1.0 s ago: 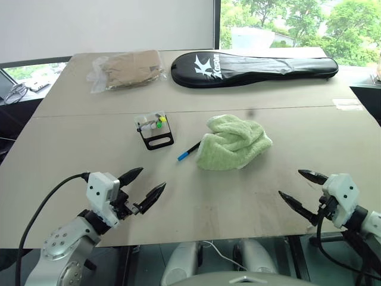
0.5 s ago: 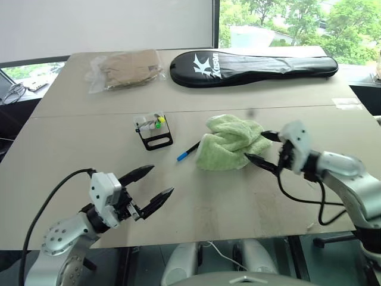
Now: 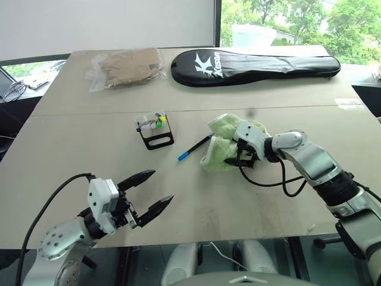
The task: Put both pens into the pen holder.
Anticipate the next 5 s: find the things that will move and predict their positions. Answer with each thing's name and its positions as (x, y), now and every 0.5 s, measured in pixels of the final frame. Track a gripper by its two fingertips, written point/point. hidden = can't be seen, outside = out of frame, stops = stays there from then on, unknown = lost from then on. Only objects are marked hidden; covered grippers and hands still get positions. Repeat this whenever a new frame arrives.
green towel: (234, 142) (243, 130) (269, 136) (296, 141) (311, 145) stops
blue and black pen: (197, 146) (197, 146) (197, 146) (197, 146) (197, 146) (198, 145) (198, 144) (204, 142) (188, 73) (174, 93) (161, 113)
orange and black pen: hidden (221, 129) (221, 129) (221, 129) (221, 129) (221, 129) (221, 129) (234, 130) (241, 130) stops
left gripper: (156, 170)/(174, 195) (157, 164)/(175, 188) (168, 157)/(186, 174) (179, 149)/(198, 160) (193, 139)/(211, 147) (197, 139)/(208, 144) (201, 139)/(204, 142) (214, 130)/(218, 135) (189, 52)/(196, 61) (174, 67)/(186, 82) (160, 82)/(176, 102)
right gripper: (230, 139)/(224, 161) (244, 134)/(242, 139) (260, 135)/(253, 149) (277, 137)/(264, 158) (284, 144)/(269, 173) (288, 151)/(271, 181) (291, 156)/(273, 187) (286, 151)/(268, 183) (281, 126)/(264, 157) (278, 126)/(261, 157) (275, 126)/(259, 156)

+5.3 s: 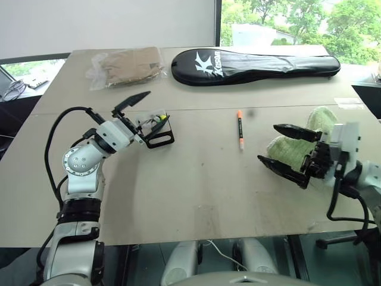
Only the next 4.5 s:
orange and black pen: (241, 130) (240, 130) (243, 130) (246, 130) (232, 133) (214, 125) (166, 112) (145, 121) (145, 124) (148, 126)
left gripper: (151, 91)/(170, 115) (166, 94)/(186, 117) (187, 108)/(199, 120) (208, 122)/(211, 123) (219, 115)/(223, 116) (214, 105)/(217, 106) (169, 96)/(173, 101) (147, 107)/(152, 113) (153, 123)/(162, 138) (166, 150)/(182, 175)
right gripper: (273, 126)/(257, 156) (260, 128)/(247, 147) (252, 128)/(244, 140) (244, 129)/(242, 132) (232, 133)/(229, 136) (234, 130)/(226, 140) (254, 125)/(239, 148) (255, 132)/(242, 156) (253, 130)/(240, 157) (251, 125)/(237, 157)

